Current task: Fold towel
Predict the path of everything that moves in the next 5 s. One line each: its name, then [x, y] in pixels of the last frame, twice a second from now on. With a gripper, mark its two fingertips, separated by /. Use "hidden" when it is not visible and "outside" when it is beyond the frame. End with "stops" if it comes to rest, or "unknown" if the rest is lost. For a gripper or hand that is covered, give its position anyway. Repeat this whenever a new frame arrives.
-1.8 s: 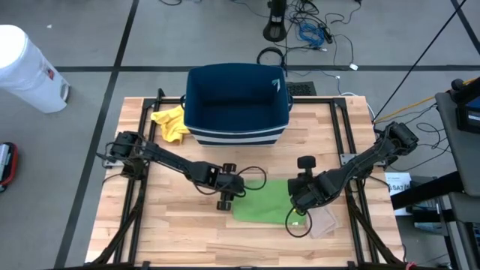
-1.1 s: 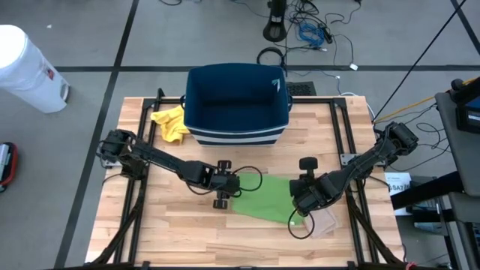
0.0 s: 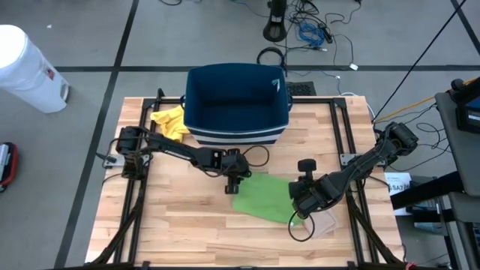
green towel: [269, 198] [269, 197] [268, 197] [267, 196] [267, 196] [267, 196] [267, 196] [267, 193] [267, 187] [264, 184] [261, 181]
robot's left gripper: [244, 171]/[243, 179] [243, 168]/[243, 176] [242, 170]/[243, 177] [239, 163]/[240, 171] [240, 168]/[240, 176] [246, 197]/[243, 206] [241, 197]/[238, 205] [242, 191]/[239, 199] [240, 173]/[238, 181] [246, 165]/[244, 174] [254, 186]/[251, 194]
robot's right gripper: [298, 182]/[298, 182] [298, 182]/[298, 182] [298, 184]/[298, 184] [296, 185]/[296, 185] [300, 185]/[299, 180] [290, 209]/[287, 201] [287, 224]/[283, 218] [286, 218]/[282, 211] [272, 219]/[269, 212] [277, 211]/[274, 205] [284, 203]/[282, 197]

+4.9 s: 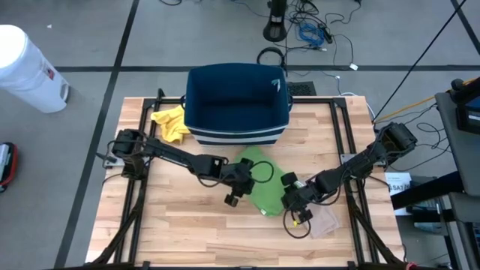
green towel: [262, 181] [259, 182] [254, 188] [253, 189] [253, 188] [253, 189] [251, 189] [251, 188] [255, 194] [261, 205] [263, 208]
robot's left gripper: [254, 185]/[251, 193] [251, 195]/[247, 203] [242, 199]/[238, 207] [245, 206]/[240, 214] [247, 213]/[242, 221] [248, 217]/[242, 225] [248, 218]/[243, 225] [248, 215]/[246, 219] [245, 230]/[245, 230] [252, 232]/[252, 233] [255, 229]/[255, 229]
robot's right gripper: [285, 205]/[283, 199] [277, 210]/[274, 204] [255, 227]/[252, 221] [277, 219]/[274, 213] [286, 215]/[282, 209] [280, 211]/[279, 210] [276, 209]/[276, 209] [277, 210]/[277, 210] [281, 229]/[281, 229] [282, 229]/[282, 229] [280, 222]/[280, 222]

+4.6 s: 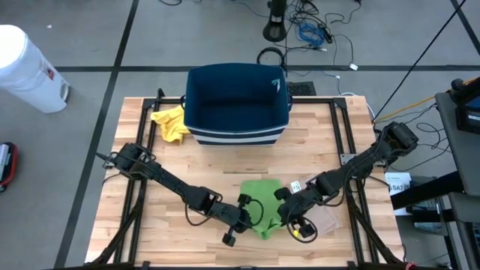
green towel: [263, 207] [263, 208] [264, 205] [261, 201] [258, 197] [257, 194] [257, 194] [257, 193] [258, 192] stops
robot's left gripper: [254, 229]/[254, 229] [255, 230]/[255, 230] [249, 226]/[249, 226] [247, 207]/[247, 207] [248, 191]/[248, 192] [249, 187]/[246, 191] [252, 182]/[249, 189] [253, 181]/[250, 187] [254, 175]/[252, 182] [255, 152]/[255, 159] [251, 189]/[248, 196]
robot's right gripper: [281, 225]/[281, 225] [280, 222]/[280, 222] [283, 216]/[283, 216] [277, 201]/[277, 201] [277, 189]/[277, 189] [278, 180]/[274, 173] [278, 195]/[273, 188] [273, 204]/[270, 199] [277, 206]/[274, 202] stops

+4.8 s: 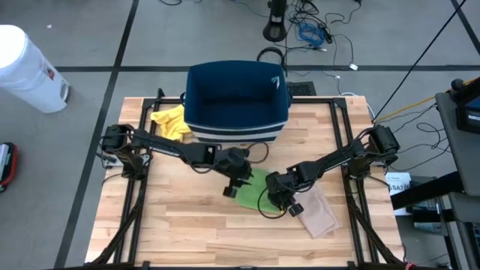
green towel: [259, 190] [260, 190] [261, 190] [261, 190] [262, 190] [270, 183] [280, 175] [290, 167] [296, 176] [297, 177] [301, 175]
robot's left gripper: [254, 177]/[251, 184] [251, 200]/[248, 207] [252, 199]/[248, 208] [252, 198]/[247, 210] [253, 199]/[248, 210] [255, 197]/[251, 209] stops
robot's right gripper: [278, 206]/[275, 202] [277, 210]/[274, 205] [277, 213]/[271, 203] [277, 214]/[271, 204] [276, 210]/[271, 201] [274, 203]/[274, 202] [274, 186]/[274, 186] [301, 178]/[301, 177] [307, 182]/[307, 182] [310, 174]/[310, 174] [315, 173]/[315, 172]

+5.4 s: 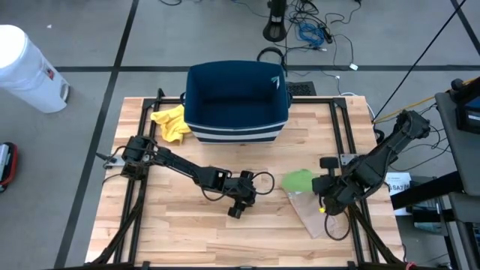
green towel: [304, 183] [307, 195] [308, 201] [309, 205] [309, 205] [309, 205] [309, 189] [311, 169] stops
pale pink towel: [313, 206] [313, 206] [313, 206] [313, 206] [313, 206] [313, 206] [312, 193] [313, 175] stops
robot's left gripper: [256, 195]/[252, 207] [256, 195]/[253, 207] [257, 195]/[253, 207] [257, 195]/[253, 207] [258, 195]/[255, 207] [259, 195]/[255, 207] [258, 195]/[255, 207] [258, 195]/[255, 207] [257, 193]/[254, 206] [252, 201]/[247, 213] [244, 197]/[239, 208]
robot's right gripper: [317, 186]/[317, 186] [314, 208]/[314, 208] [315, 231]/[313, 222] [317, 238]/[314, 225] [311, 232]/[308, 221] [309, 229]/[307, 218] [305, 206]/[304, 196] [306, 183]/[305, 174] [284, 197]/[284, 187] [271, 209]/[270, 199] [264, 238]/[257, 228]

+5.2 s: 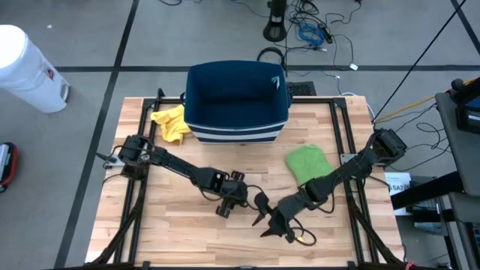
robot's left gripper: [242, 194]/[238, 203] [226, 176]/[224, 184] [223, 169]/[221, 176] [220, 158]/[218, 166] [192, 146]/[193, 154] [185, 134]/[190, 141] [175, 136]/[183, 139] [175, 142]/[183, 143] [179, 138]/[186, 138] [181, 139]/[182, 139] [187, 160]/[188, 160]
robot's right gripper: [260, 235]/[252, 226] [259, 222]/[252, 213] [262, 221]/[255, 211] stops

